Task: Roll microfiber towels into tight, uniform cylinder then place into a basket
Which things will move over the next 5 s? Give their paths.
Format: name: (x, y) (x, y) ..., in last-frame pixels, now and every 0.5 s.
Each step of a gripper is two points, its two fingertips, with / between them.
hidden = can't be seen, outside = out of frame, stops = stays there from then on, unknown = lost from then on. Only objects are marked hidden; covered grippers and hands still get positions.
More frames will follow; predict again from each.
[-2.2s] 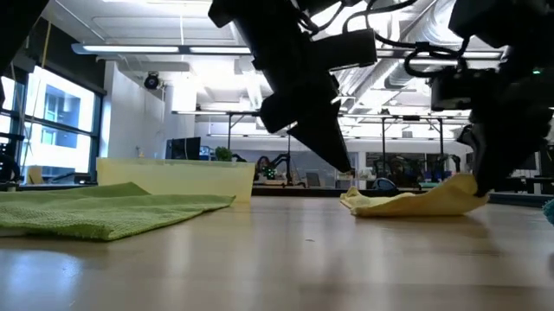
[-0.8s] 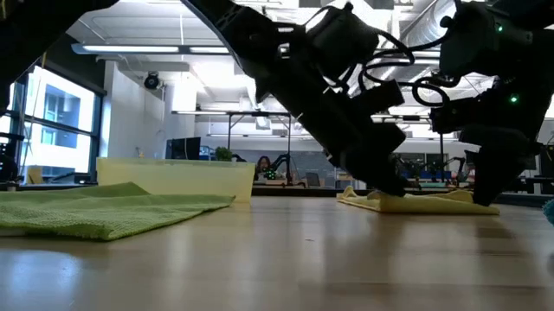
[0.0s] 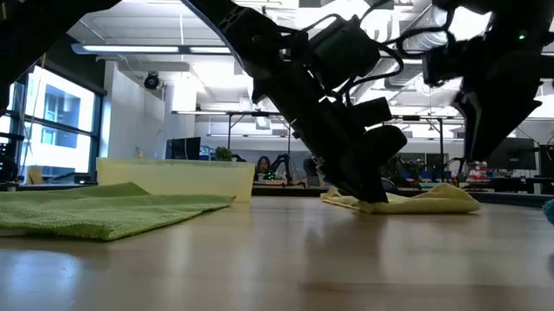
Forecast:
yellow microfiber towel: (402, 202) (348, 201) (357, 202) (358, 203) (358, 203) (360, 203) (361, 203) (371, 203) (381, 199) stops
left gripper: (379, 206)/(388, 203) (337, 206)/(345, 202) (344, 206)/(352, 203) (345, 206)/(353, 203) (345, 206)/(353, 202) (344, 203)/(351, 200) (343, 201)/(349, 198) (349, 174)/(356, 170) (369, 167)/(376, 162) (368, 192)/(372, 187) (362, 209)/(366, 204)
right gripper: (475, 162)/(467, 162) (452, 175)/(444, 176) (433, 195)/(417, 189) (428, 205)/(409, 196) (426, 210)/(409, 199) (424, 212)/(413, 201) (422, 214)/(417, 202) (430, 212)/(428, 202) (436, 205)/(436, 195) stops

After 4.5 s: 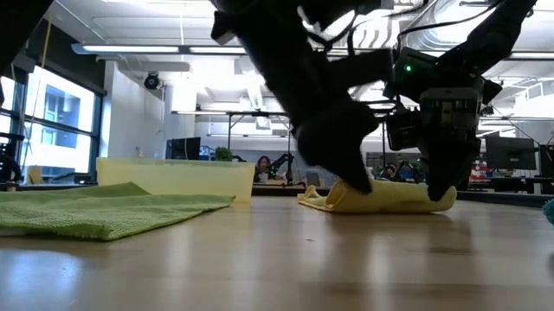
yellow microfiber towel: (381, 198) (381, 199) (383, 201) (372, 202) (366, 192) (355, 195) (355, 195) (360, 197) stops
left gripper: (368, 194)/(371, 189) (361, 211)/(366, 205) (363, 214)/(361, 206) (348, 212)/(345, 203) (338, 193)/(333, 187) (318, 207)/(312, 200) (318, 207)/(312, 200) (324, 202)/(319, 196) (331, 183)/(330, 178) (339, 164)/(342, 160) (338, 182)/(341, 178)
right gripper: (435, 201)/(435, 193) (435, 201)/(435, 193) (454, 202)/(442, 195) (448, 186)/(428, 185) (445, 183)/(425, 179) (416, 179)/(399, 174) (415, 198)/(403, 183) (419, 207)/(417, 192) (421, 209)/(419, 194) stops

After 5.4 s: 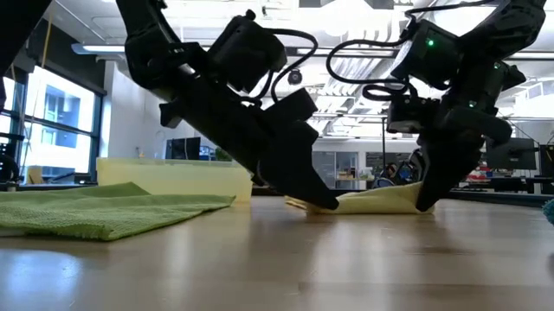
right gripper: (421, 212)/(420, 198) (430, 174)/(420, 174) (422, 202)/(410, 195) (436, 203)/(425, 193) (428, 189)/(419, 183) (427, 183)/(419, 176) (428, 163)/(413, 160) (428, 167)/(409, 164) (427, 196)/(410, 188) (412, 195)/(398, 189) (410, 194)/(395, 189)

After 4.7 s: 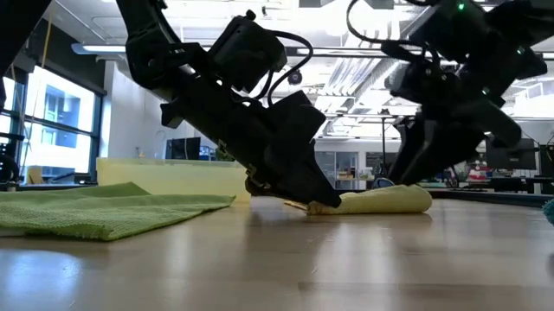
yellow microfiber towel: (363, 201) (363, 203) (363, 203) (363, 203) (363, 203) (363, 201) (362, 202) (359, 203) (363, 202) (377, 197) (383, 195)
left gripper: (337, 207)/(338, 202) (337, 207)/(338, 202) (337, 207)/(338, 202) (337, 207)/(338, 202) (337, 207)/(338, 202) (337, 207)/(338, 202) (337, 207)/(338, 202) (340, 205)/(340, 200) (349, 189)/(346, 189) (359, 160)/(358, 161) (363, 147)/(367, 142)
right gripper: (402, 187)/(389, 183) (415, 199)/(400, 194) (416, 201)/(401, 194) (417, 202)/(403, 195) (415, 197)/(402, 191) (402, 163)/(389, 163) (410, 201)/(398, 193) (402, 213)/(396, 199) (411, 212)/(409, 198) (427, 208)/(427, 195) (430, 202)/(433, 191)

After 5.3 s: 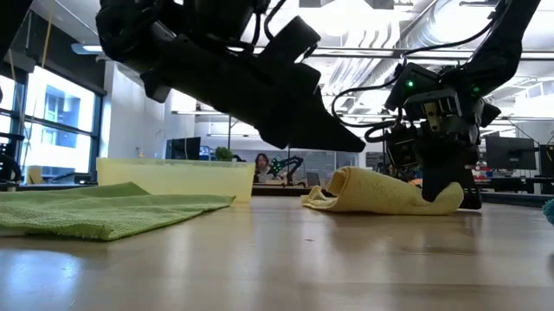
yellow microfiber towel: (383, 194) (383, 195) (383, 196) (380, 196) (378, 196) (376, 196) (374, 196) (371, 196) (367, 197) (363, 198) (359, 198)
left gripper: (361, 150)/(364, 145) (357, 181)/(354, 172) (353, 212)/(345, 200) (355, 208)/(342, 203) (357, 204)/(339, 206) (356, 204)/(338, 206) (355, 204)/(338, 206) (354, 204)/(337, 206) (354, 204)/(337, 206) (353, 205)/(336, 207) (351, 207)/(334, 208)
right gripper: (428, 201)/(432, 191) (428, 201)/(432, 191) (428, 201)/(431, 191) (439, 187)/(431, 186) (451, 173)/(431, 181) (448, 182)/(426, 185) (445, 192)/(422, 189) (442, 201)/(417, 193) (431, 210)/(414, 199) (424, 213)/(414, 201) (420, 211)/(415, 200)

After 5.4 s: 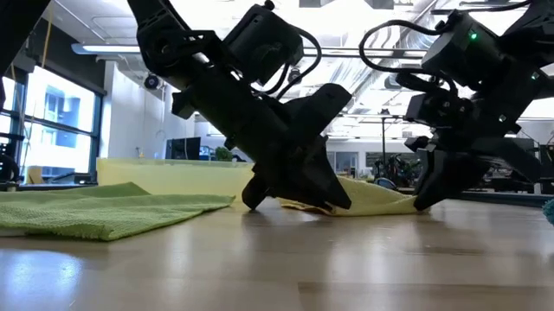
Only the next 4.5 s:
yellow microfiber towel: (356, 199) (362, 194) (366, 192) (366, 195) (366, 198) (358, 199) (356, 200) (357, 200) (348, 201) (338, 202)
left gripper: (349, 208)/(333, 210) (353, 154)/(341, 158) (355, 152)/(345, 156) (352, 179)/(342, 179) (347, 197)/(327, 198) (344, 200)/(324, 204) (343, 202)/(322, 206) (341, 205)/(320, 208) stops
right gripper: (417, 210)/(415, 200) (425, 210)/(424, 200) (430, 210)/(428, 200) (429, 210)/(428, 200) (429, 210)/(427, 200) (426, 200)/(414, 196) (431, 197)/(408, 191) (439, 196)/(405, 186) (420, 205)/(395, 191) (394, 215)/(383, 198)

